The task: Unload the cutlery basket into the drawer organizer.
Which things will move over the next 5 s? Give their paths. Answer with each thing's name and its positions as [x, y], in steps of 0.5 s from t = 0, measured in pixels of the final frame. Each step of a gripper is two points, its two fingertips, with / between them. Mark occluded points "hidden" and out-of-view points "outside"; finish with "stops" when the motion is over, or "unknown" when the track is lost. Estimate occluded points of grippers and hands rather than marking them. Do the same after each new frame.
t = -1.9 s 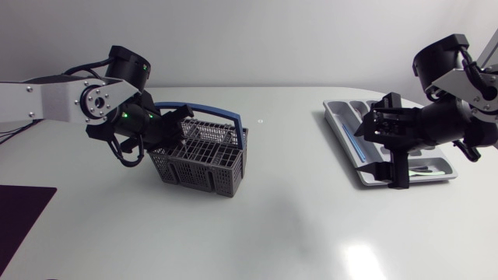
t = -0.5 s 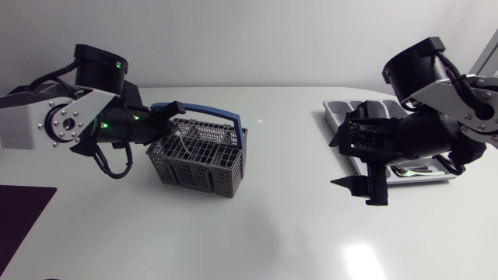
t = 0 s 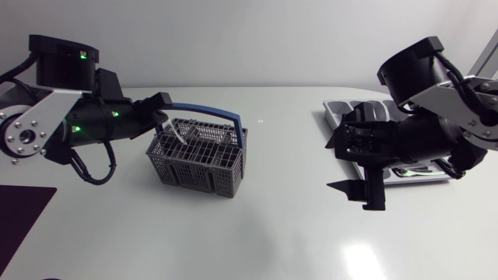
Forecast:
white plastic spoon: [174, 130] [171, 134] [172, 136] [177, 131] [180, 129] [185, 133] [186, 134] [196, 132] [222, 131] [265, 143] [327, 165]
robot's left gripper: [169, 123]/[169, 123] [157, 114]/[157, 114] [164, 127]/[164, 127] [161, 117]/[162, 117] [166, 117]/[166, 117] [171, 121]/[171, 120] [172, 122]/[172, 121] [161, 135]/[177, 105] [144, 140]/[170, 110] [135, 146]/[168, 137] [138, 154]/[171, 157]
robot's right gripper: [328, 189]/[327, 150] [323, 192]/[323, 151] [284, 176]/[294, 134] [232, 166]/[254, 134] [190, 155]/[211, 130] [183, 142]/[193, 130] [182, 134]/[184, 132] [183, 136]/[183, 136] [203, 133]/[203, 133] [270, 149]/[270, 149] [326, 174]/[326, 174]

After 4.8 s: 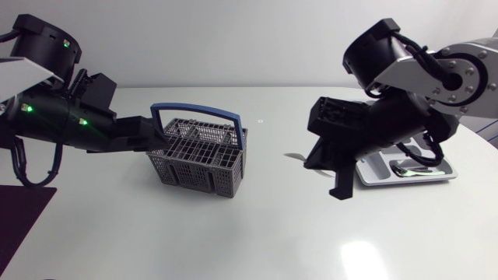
white plastic spoon: [307, 163] [357, 168] [400, 166] [417, 163] [417, 168] stops
grey cutlery basket with blue handle: [198, 152] [198, 152] [198, 152] [198, 152] [198, 152] [198, 152] [199, 152] [205, 152] [217, 150] stops
robot's left gripper: [139, 152]/[172, 152] [136, 156]/[168, 163] [137, 159]/[168, 169] [136, 158]/[167, 170] [131, 153]/[162, 165] [125, 152]/[155, 159] [117, 156]/[146, 159] [132, 150]/[160, 153] [149, 157]/[176, 162] [151, 159]/[178, 165] [145, 158]/[172, 163]
robot's right gripper: [305, 169]/[305, 169] [359, 168]/[359, 168] [396, 172]/[396, 172] [423, 166]/[423, 166] [424, 171]/[423, 164] [394, 168]/[394, 139] [316, 177]/[320, 145] [273, 181]/[282, 152] [265, 169]/[278, 142] [266, 162]/[281, 137] [270, 161]/[285, 136]

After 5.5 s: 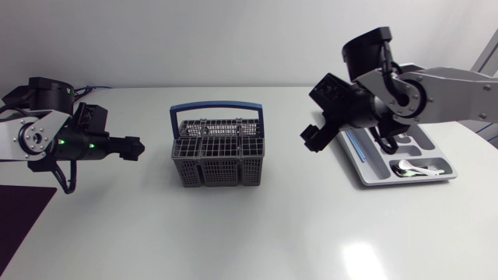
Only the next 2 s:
robot's left gripper: [118, 150]/[148, 153] [105, 149]/[138, 153] [97, 152]/[132, 158] [93, 161]/[130, 170] [83, 170]/[122, 180]
robot's right gripper: [302, 138]/[325, 114] [348, 122]/[383, 102] [377, 123]/[420, 109] [403, 131]/[454, 120] [411, 145]/[466, 140]

